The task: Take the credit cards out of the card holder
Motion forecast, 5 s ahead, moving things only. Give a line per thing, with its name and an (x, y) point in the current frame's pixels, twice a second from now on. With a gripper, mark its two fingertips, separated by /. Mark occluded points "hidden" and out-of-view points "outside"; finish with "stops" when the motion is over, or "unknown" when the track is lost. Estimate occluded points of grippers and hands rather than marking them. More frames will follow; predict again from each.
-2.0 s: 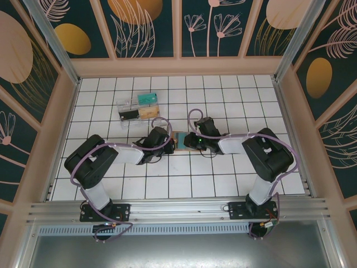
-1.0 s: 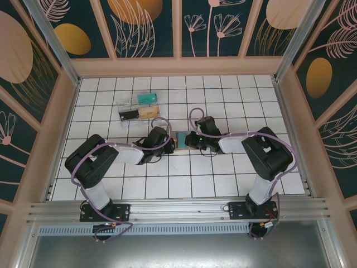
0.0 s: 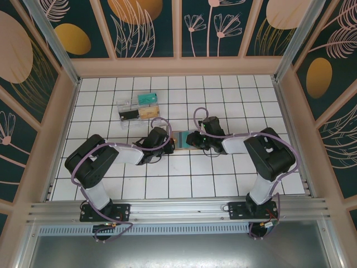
teal credit card: (185, 140) (184, 140) (194, 138) (195, 132) (192, 131) (187, 129) (183, 127) (180, 125) hidden hidden hidden
robot's left gripper: (174, 142)/(174, 142) (174, 142)/(174, 142) (174, 142)/(174, 142) (173, 134)/(181, 133) (183, 130)/(186, 129) (186, 129)/(187, 130) (186, 130)/(186, 130) (172, 121)/(172, 121) (151, 101)/(151, 102) (140, 95)/(140, 95) (143, 97)/(144, 98)
robot's right gripper: (186, 139)/(189, 140) (187, 139)/(187, 139) (198, 139)/(198, 139) (199, 130)/(199, 130) (198, 133)/(198, 133) (196, 133)/(196, 133) (195, 134)/(200, 131) (196, 132)/(206, 128) (197, 133)/(207, 129) (197, 133)/(208, 130) (196, 135)/(207, 134)

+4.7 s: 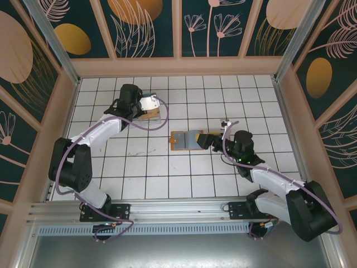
robot's left gripper: (142, 96)/(142, 96) (145, 98)/(145, 98) (145, 97)/(145, 97) (145, 97)/(145, 98) (146, 95)/(147, 100) (143, 85)/(145, 90) (134, 72)/(147, 84) (121, 88)/(138, 87) (147, 124)/(153, 122) (169, 140)/(173, 140) (176, 139)/(179, 138)
robot's right gripper: (196, 134)/(207, 132) (196, 136)/(207, 134) (195, 136)/(206, 135) (195, 137)/(206, 135) (195, 136)/(206, 135) (195, 136)/(206, 135) (195, 136)/(206, 135) (195, 136)/(206, 135) (200, 138)/(205, 139) stops

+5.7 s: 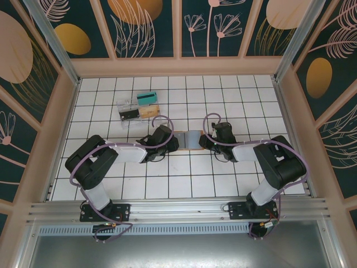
robot's left gripper: (174, 141)/(177, 140) (174, 142)/(178, 141) (179, 143)/(185, 141) (180, 141)/(189, 139) (179, 140)/(192, 138) (178, 138)/(194, 136) (178, 134)/(186, 134) (175, 135)/(175, 135) (174, 139)/(174, 139) stops
robot's right gripper: (200, 139)/(204, 139) (200, 138)/(203, 139) (200, 138)/(203, 139) (199, 138)/(203, 139) (199, 138)/(203, 139) (197, 137)/(203, 138) (202, 132)/(208, 133) (188, 132)/(189, 132) (183, 135)/(186, 136) stops

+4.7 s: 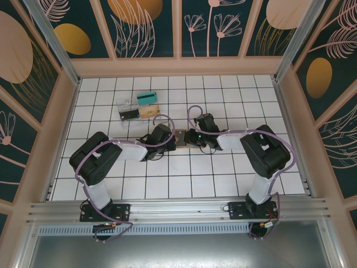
black credit card: (181, 138) (181, 138) (182, 138) (183, 137) (187, 137) (188, 137) (191, 137) (199, 133) (200, 127) (194, 130) (193, 129)
robot's left gripper: (175, 139)/(175, 139) (175, 139)/(176, 139) (176, 139)/(176, 139) (176, 139)/(176, 139) (176, 139)/(176, 139) (176, 139)/(176, 139) (176, 139)/(176, 139) (175, 139)/(176, 139) (165, 125)/(181, 123) (176, 125)/(180, 124) (184, 126)/(186, 125)
robot's right gripper: (184, 137)/(187, 137) (186, 137)/(188, 137) (185, 137)/(187, 137) (187, 136)/(188, 136) (193, 136)/(194, 137) (191, 137)/(192, 137) (196, 135)/(196, 135) (205, 135)/(205, 135) (204, 123)/(205, 123) (200, 129)/(200, 129) (199, 128)/(199, 128)

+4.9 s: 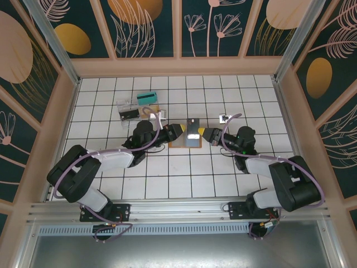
black credit card: (193, 128) (192, 129) (193, 131) (176, 118) hidden hidden hidden hidden hidden hidden (130, 114)
robot's left gripper: (183, 125)/(185, 125) (187, 128)/(189, 127) (189, 129)/(189, 129) (173, 116)/(173, 116) (144, 113)/(144, 113) (132, 116)/(132, 116) (129, 115)/(129, 115) (129, 113)/(129, 114) (129, 114)/(129, 114) (128, 110)/(129, 114) (125, 103)/(127, 107)
robot's right gripper: (199, 128)/(199, 128) (198, 129)/(198, 129) (197, 130)/(200, 129) (198, 128)/(207, 126) (203, 126)/(213, 123) (202, 127)/(212, 124) (190, 136)/(200, 131) (189, 137)/(199, 132) stops

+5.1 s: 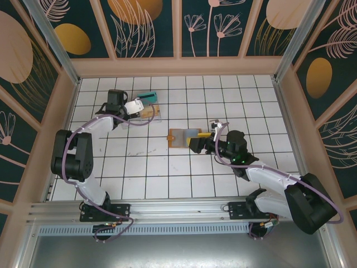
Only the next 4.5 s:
robot's left gripper: (124, 102)/(126, 106) (122, 93)/(128, 101) (100, 82)/(123, 83) (127, 121)/(138, 117) (158, 137)/(163, 136) (171, 138)/(175, 138) (173, 139)/(177, 138) (174, 139)/(179, 138) (179, 140)/(187, 138) (187, 139)/(194, 137)
robot's right gripper: (187, 138)/(198, 133) (187, 138)/(198, 133) (187, 137)/(198, 132) (191, 134)/(199, 133) (198, 138)/(202, 139) stops

